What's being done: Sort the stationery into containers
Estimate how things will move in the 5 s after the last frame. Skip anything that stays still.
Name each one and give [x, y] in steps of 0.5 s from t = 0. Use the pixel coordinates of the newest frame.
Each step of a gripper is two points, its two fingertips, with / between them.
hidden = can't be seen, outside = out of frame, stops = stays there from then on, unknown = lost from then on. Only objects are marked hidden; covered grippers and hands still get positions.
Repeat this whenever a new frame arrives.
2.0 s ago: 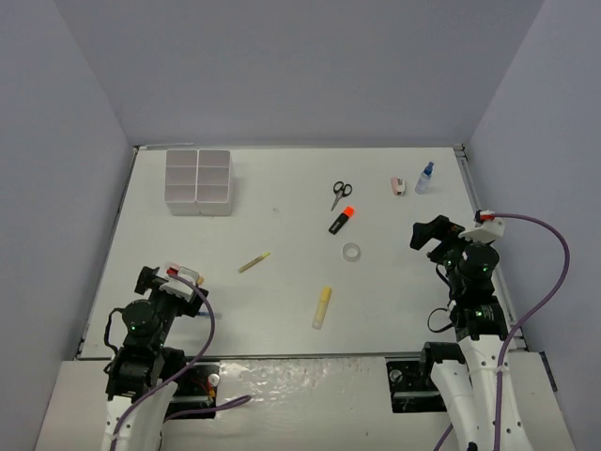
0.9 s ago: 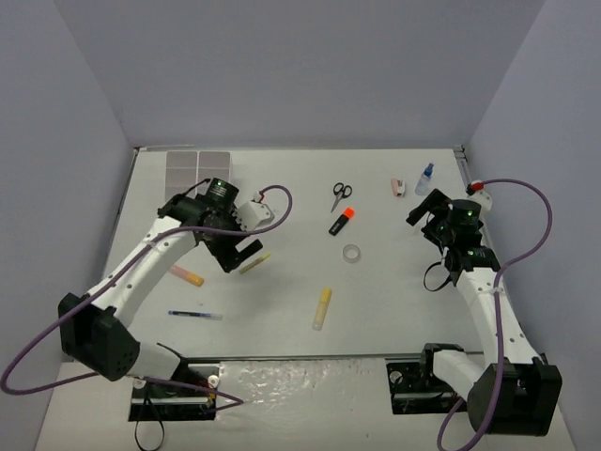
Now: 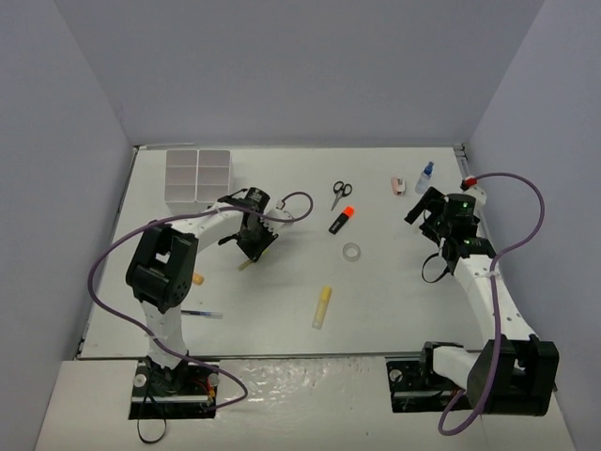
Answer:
thin yellow highlighter pen: [254, 260] [255, 264] [245, 238] [244, 239] [244, 238] [242, 229] [234, 219] [241, 234] [235, 239] [233, 240] [230, 237]
clear pen cap: [419, 232] [419, 232] [419, 232] [419, 232] [419, 232] hidden hidden [245, 197] [230, 209] stops
robot's left gripper: [254, 258]/[257, 261] [255, 258]/[257, 260] [247, 237]/[249, 239] [245, 237]/[248, 239] [243, 236]/[246, 238] [243, 224]/[245, 227] [236, 225]/[238, 228] [243, 227]/[246, 229] [235, 233]/[238, 237] [234, 235]/[237, 238] [230, 231]/[234, 235]
robot's right gripper: [411, 213]/[439, 232] [420, 219]/[429, 225] [418, 225]/[430, 231] [417, 226]/[429, 232] [420, 228]/[424, 230] [409, 201]/[413, 203] [337, 131]/[341, 130] [235, 193]/[238, 188] [227, 198]/[231, 193] [222, 201]/[225, 196] [222, 200]/[225, 195]

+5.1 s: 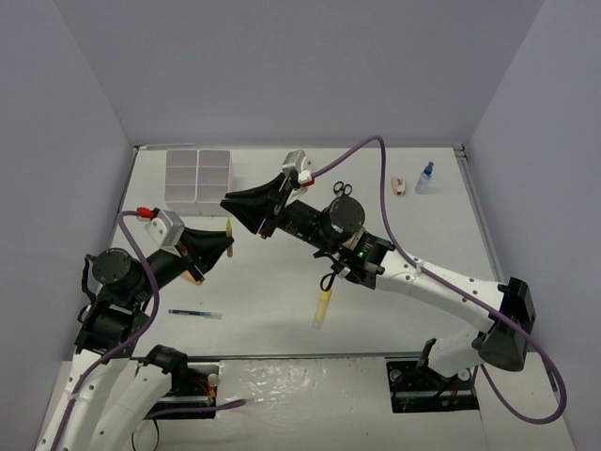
thin yellow highlighter pen: [229, 237] [228, 236] [228, 235] [226, 233] [224, 232] [223, 237] [221, 242] [221, 244] [220, 244] [218, 242] [216, 238]
clear pen cap: [225, 210] [225, 210] [224, 211] [224, 213] [223, 215] [224, 221] [222, 226] [222, 228] [222, 228] [220, 226] [218, 223]
robot's left gripper: [230, 231]/[233, 234] [230, 230]/[233, 233] [229, 229]/[232, 232] [227, 227]/[231, 230] [224, 223]/[227, 226] [223, 231]/[227, 233] [221, 235]/[225, 238] [220, 238]/[223, 241] stops
robot's right gripper: [222, 200]/[225, 195] [222, 200]/[225, 195] [220, 201]/[223, 196] [221, 203]/[224, 199] [219, 205]/[222, 200] [222, 214]/[225, 210] [221, 219]/[225, 215] [220, 221]/[223, 218] [220, 221]/[223, 218] [218, 222]/[222, 219] [214, 225]/[218, 222]

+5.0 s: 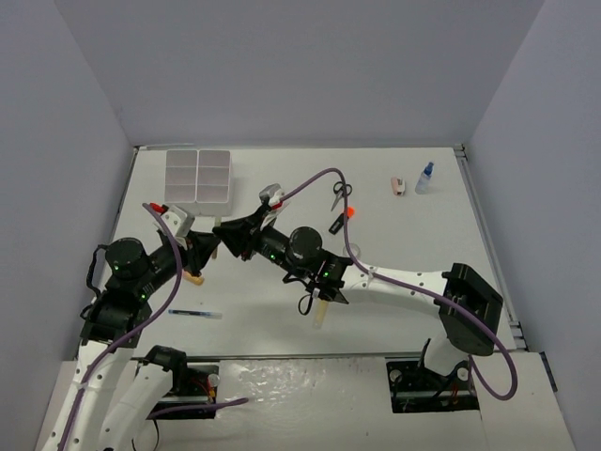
thin yellow highlighter pen: [216, 238] [209, 228] [197, 155] hidden [163, 111] [177, 137] [182, 151] [183, 156] [183, 158] hidden hidden
clear pen cap: [218, 223] [210, 214] [199, 144] hidden [163, 101] [177, 126] [182, 140] [183, 146] [183, 147] hidden hidden
robot's left gripper: [215, 235]/[219, 238] [210, 226]/[214, 228] [199, 177]/[204, 178] [153, 94]/[159, 96] [159, 107]/[163, 108] [179, 131]/[183, 132] [183, 142]/[186, 142] [185, 154]/[189, 154] [185, 156]/[188, 156] [182, 157]/[188, 158] [176, 157]/[189, 158]
robot's right gripper: [213, 228]/[218, 225] [227, 233]/[233, 227] [277, 208]/[284, 202] [278, 208]/[285, 203] [267, 213]/[274, 209] [268, 212]/[275, 208] [269, 210]/[277, 206] [272, 210]/[280, 206] [284, 206]/[292, 203] [291, 208]/[299, 204] [298, 208]/[307, 204]

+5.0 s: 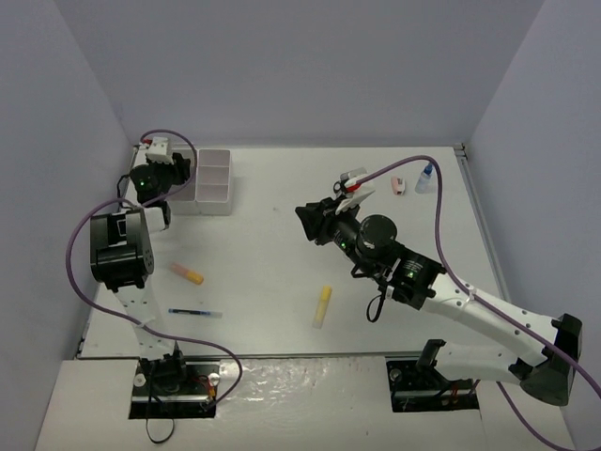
blue pen: [195, 314] [195, 314] [195, 314] [195, 314] [196, 311] [203, 300] [223, 285] [229, 238] [208, 175] [190, 149] [178, 136]
robot's left gripper: [177, 158]/[190, 159] [169, 129]/[187, 134] [191, 252]/[194, 287] [201, 291]/[197, 324] [202, 289]/[197, 316] [199, 299]/[198, 303] [225, 285]/[225, 288] [240, 243]/[242, 246] [215, 174]/[218, 176] [171, 131]/[174, 132] [179, 129]/[182, 129]
robot's right gripper: [298, 208]/[306, 204] [319, 206]/[332, 203] [316, 214]/[332, 210] [318, 220]/[334, 215] [321, 220]/[337, 216] [327, 215]/[344, 211] [328, 214]/[345, 210] [339, 197]/[355, 194] [340, 187]/[355, 185] [331, 175]/[345, 175] [331, 174]/[346, 175]

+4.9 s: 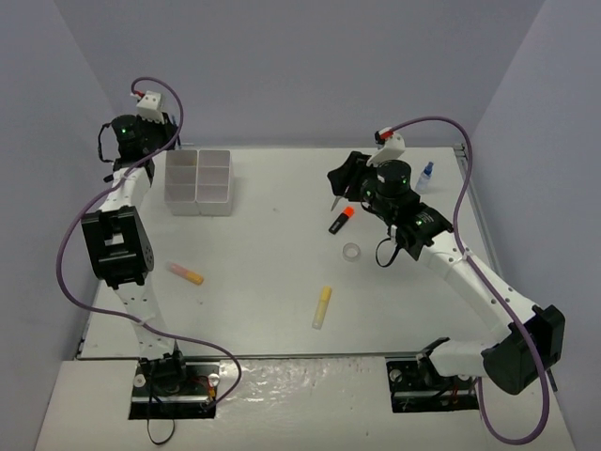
blue pen: [177, 133] [180, 142] [173, 137] [174, 143] [174, 157] hidden [177, 166] [177, 166] [177, 166] hidden [177, 166]
pink and orange highlighter: [185, 273] [185, 273] [185, 273] [185, 273] [185, 273] [185, 273] [185, 273] [185, 273] [188, 268] [206, 226] [194, 110]
robot's left gripper: [177, 128]/[180, 129] [184, 142]/[187, 143] [169, 121]/[172, 122] [173, 139]/[176, 139] [167, 148]/[187, 152] [159, 141]/[185, 159] [175, 241]/[176, 271] [191, 255]/[183, 281] [190, 266]/[187, 273] [207, 242]/[209, 249] [188, 99]/[197, 100]
robot's right gripper: [330, 174]/[345, 175] [332, 173]/[348, 175] [332, 172]/[348, 174] [332, 172]/[348, 174] [334, 174]/[350, 176] [334, 181]/[357, 181] [320, 198]/[352, 190] [319, 205]/[351, 194] [320, 203]/[352, 195] [323, 198]/[356, 192] [323, 187]/[356, 185]

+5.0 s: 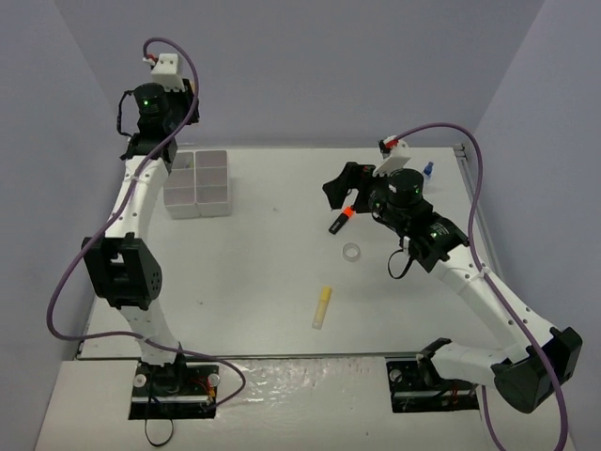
pink and orange highlighter: [193, 101] hidden [210, 140] hidden [223, 161] stops
robot's left gripper: [188, 100]/[197, 100] [202, 134]/[209, 133] [208, 145]/[215, 145] [199, 146]/[224, 147] [182, 126]/[211, 131] [150, 188]/[179, 203] [132, 225]/[165, 241] [123, 233]/[157, 249] [151, 216]/[183, 229] [150, 175]/[185, 190] [160, 148]/[193, 161]
robot's right gripper: [324, 186]/[357, 185] [330, 181]/[364, 182] [335, 181]/[369, 183] [336, 182]/[370, 184] [338, 188]/[373, 192] [335, 193]/[369, 198] [327, 177]/[359, 185] [326, 180]/[356, 189] [327, 180]/[357, 189] [324, 157]/[355, 161] [337, 132]/[368, 136]

